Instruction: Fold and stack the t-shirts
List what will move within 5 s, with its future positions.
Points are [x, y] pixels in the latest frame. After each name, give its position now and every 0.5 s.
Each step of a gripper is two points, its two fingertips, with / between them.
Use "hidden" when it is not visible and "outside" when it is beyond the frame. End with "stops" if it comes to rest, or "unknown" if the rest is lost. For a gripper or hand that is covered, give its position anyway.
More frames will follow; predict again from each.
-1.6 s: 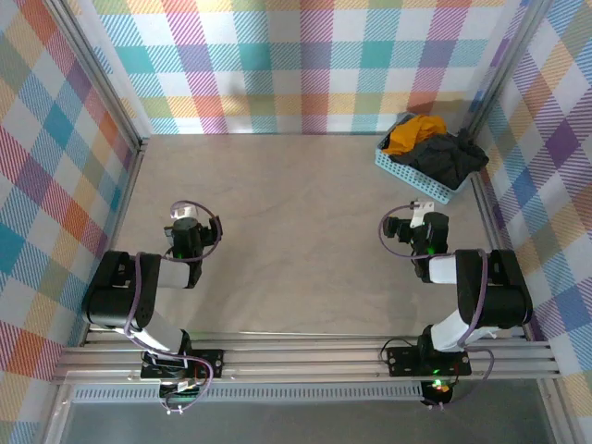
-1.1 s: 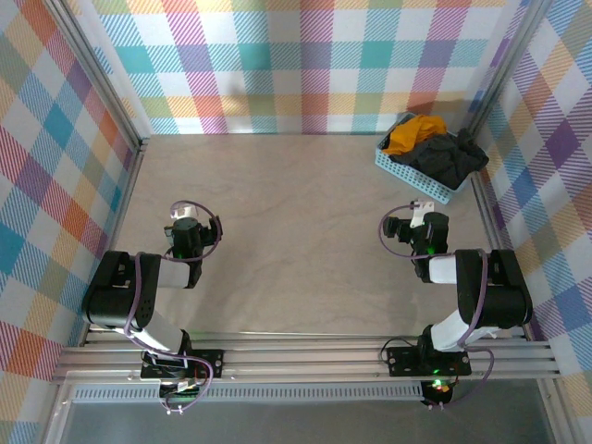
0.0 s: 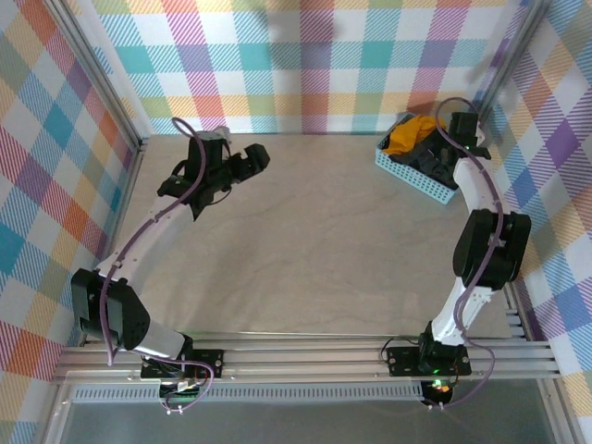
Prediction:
dark grey t-shirt: [439, 157] [426, 135] [412, 112] [351, 127] [286, 201] [278, 231] [278, 230] [290, 216] [321, 183] [353, 150] [327, 168]
robot's left gripper: [237, 168]/[262, 155] [251, 167]/[276, 157] [249, 179]/[274, 168] [237, 186]/[264, 173] [211, 198]/[242, 186] [240, 214]/[266, 212] [242, 211]/[242, 211] [232, 188]/[232, 188] [226, 136]/[227, 136] [236, 110]/[237, 109] [227, 84]/[228, 83]
robot's right gripper: [434, 142]/[454, 164] [436, 159]/[443, 171] [431, 129]/[432, 130] [366, 68]/[369, 68] [322, 218]/[342, 219] [327, 198]/[341, 205] [314, 191]/[325, 196] [325, 175]/[326, 175] [356, 88]/[357, 88] [445, 48]/[446, 49] outside

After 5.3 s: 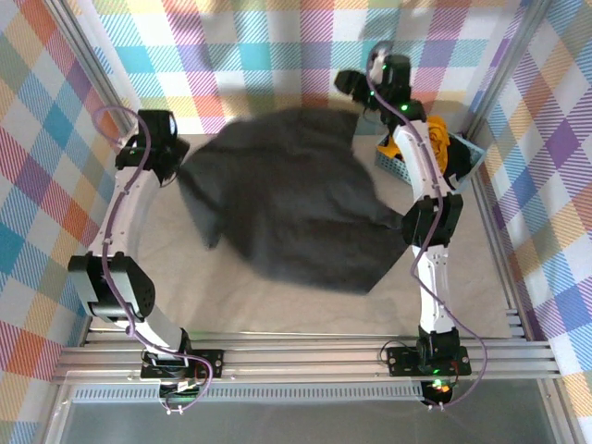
dark grey t-shirt: [290, 199] [280, 222] [273, 233] [269, 225] [267, 219] [268, 218] [268, 217] [269, 215] stops
robot's left gripper: [169, 162]/[179, 146] [206, 215]/[216, 206] [272, 229]/[280, 227] [264, 199]/[273, 195] [240, 216]/[251, 211] [246, 280]/[266, 273] [253, 286]/[259, 282] [254, 255]/[254, 255] [250, 255]/[250, 255] [256, 244]/[257, 244] [258, 250]/[268, 246]
robot's right gripper: [337, 77]/[350, 85] [341, 172]/[347, 176] [345, 256]/[352, 260] [359, 199]/[363, 203] [357, 198]/[367, 205] [362, 250]/[373, 257] [363, 248]/[364, 248] [367, 229]/[368, 230] [365, 224]/[366, 225] [351, 196]/[357, 200] [357, 214]/[366, 221]

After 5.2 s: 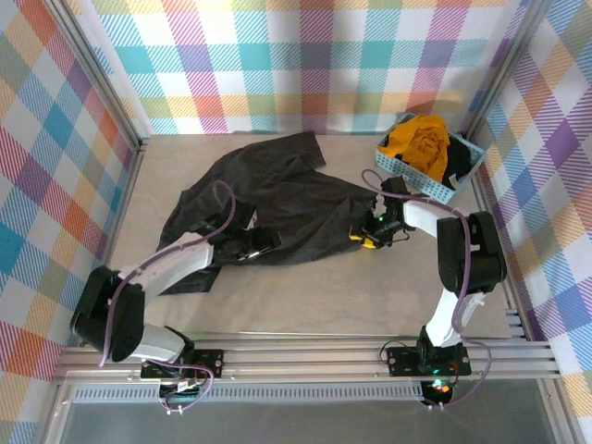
dark grey t-shirt: [270, 212] [270, 212] [270, 214] [272, 216] [273, 217] [274, 217] [275, 217] [275, 217] [277, 218] [283, 219] [290, 221]
robot's left gripper: [263, 249]/[277, 243] [272, 244]/[285, 238] [272, 245]/[284, 239] [271, 246]/[284, 241] [272, 244]/[284, 239] [272, 244]/[284, 240] [261, 244]/[274, 238] [252, 243]/[265, 235] [246, 240]/[258, 232] [245, 242]/[257, 234] [210, 263]/[224, 252]
robot's right gripper: [353, 236]/[362, 242] [353, 240]/[355, 241] [353, 252]/[353, 252] [351, 267]/[352, 268] [349, 255]/[350, 255] [354, 275]/[356, 276] [357, 278]/[367, 289] [343, 271]/[348, 285] [346, 282]/[352, 297] [354, 283]/[354, 284] [399, 285]/[399, 285]

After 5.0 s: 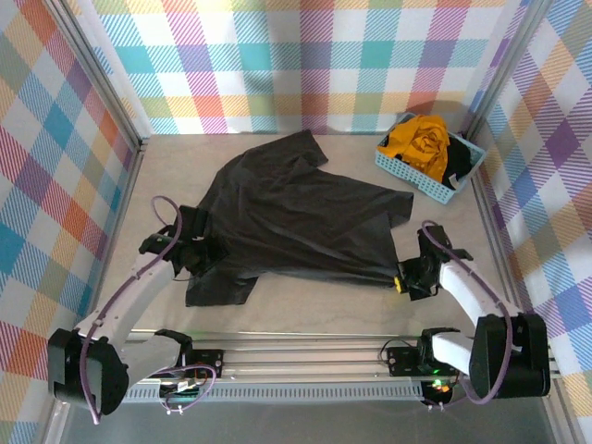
dark grey t-shirt: [290, 221] [296, 221] [296, 221] [297, 211] [295, 175] [287, 134] [275, 109] [264, 83] [252, 135] [263, 201] [264, 210]
robot's left gripper: [211, 263]/[225, 252] [192, 267]/[204, 255] [205, 271]/[217, 262] [209, 258]/[210, 258] [188, 141]/[188, 141] [100, 86]/[100, 85] [129, 56]/[130, 55] [132, 27]/[132, 27] [158, 163]/[158, 162] [192, 258]/[193, 256] [182, 290]/[187, 280]
robot's right gripper: [399, 285]/[399, 285] [420, 262]/[420, 263] [417, 258]/[417, 258] [411, 249]/[411, 249] [406, 137]/[406, 138] [442, 96]/[442, 96] [410, 70]/[410, 71] [400, 28]/[400, 29] [393, 131]/[393, 131] [372, 221]/[372, 221] [381, 250]/[381, 251]

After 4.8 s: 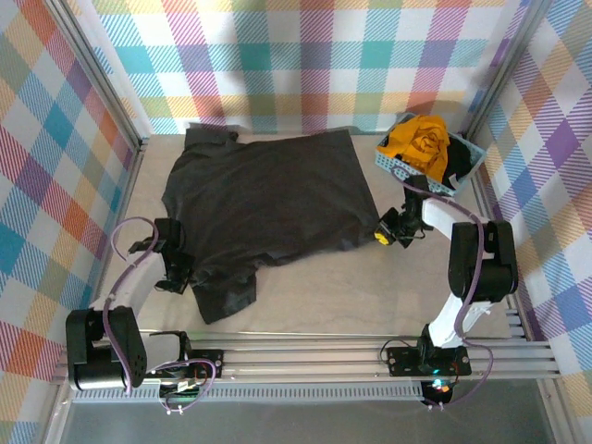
dark grey t-shirt: [263, 207] [265, 214] [265, 214] [266, 217] [274, 223] [276, 220] [278, 207] [278, 203] stops
robot's left gripper: [185, 280]/[185, 278] [179, 284]/[190, 269] [195, 330]/[205, 319] [205, 313]/[206, 313] [194, 315]/[194, 314] [210, 247]/[210, 247] [206, 204]/[206, 204] [196, 197]/[196, 196] [192, 196]/[192, 196] [183, 196]/[183, 195] [177, 201]/[187, 187]
robot's right gripper: [379, 237]/[379, 238] [383, 249]/[383, 250] [383, 248]/[383, 248] [384, 250]/[384, 250] [388, 280]/[389, 281] [386, 277]/[387, 278] [382, 244]/[383, 245] [382, 233]/[382, 233] [383, 229]/[383, 229] [381, 220]/[381, 220] [378, 201]/[384, 210]

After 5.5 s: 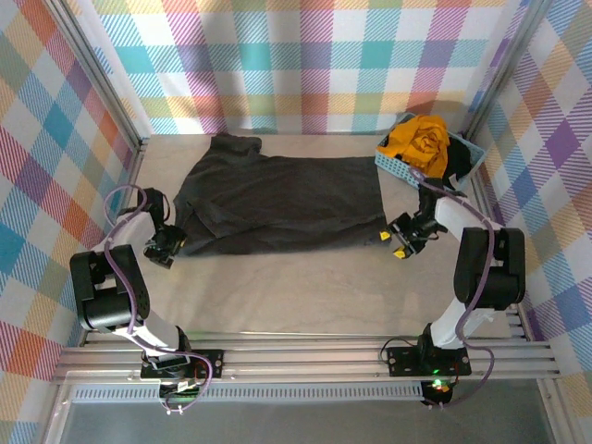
dark grey t-shirt: [278, 201] [279, 201] [281, 213] [285, 233] stops
robot's left gripper: [170, 261]/[179, 245] [175, 255]/[179, 247] [170, 250]/[170, 250] [171, 286]/[172, 285] [183, 270]/[192, 250] [222, 278]/[225, 265] [228, 249]/[228, 249] [251, 230]/[251, 230] [245, 234]/[263, 227] [229, 238]/[237, 231] [260, 237]/[264, 234]
robot's right gripper: [384, 238]/[394, 251] [382, 240]/[386, 246] [393, 239]/[393, 239] [401, 283]/[402, 283] [396, 250]/[411, 266] [353, 238]/[364, 247] [353, 238]/[363, 247] [354, 238]/[364, 246] [354, 240]/[365, 249] [352, 251]/[361, 259] [351, 247]/[360, 255]

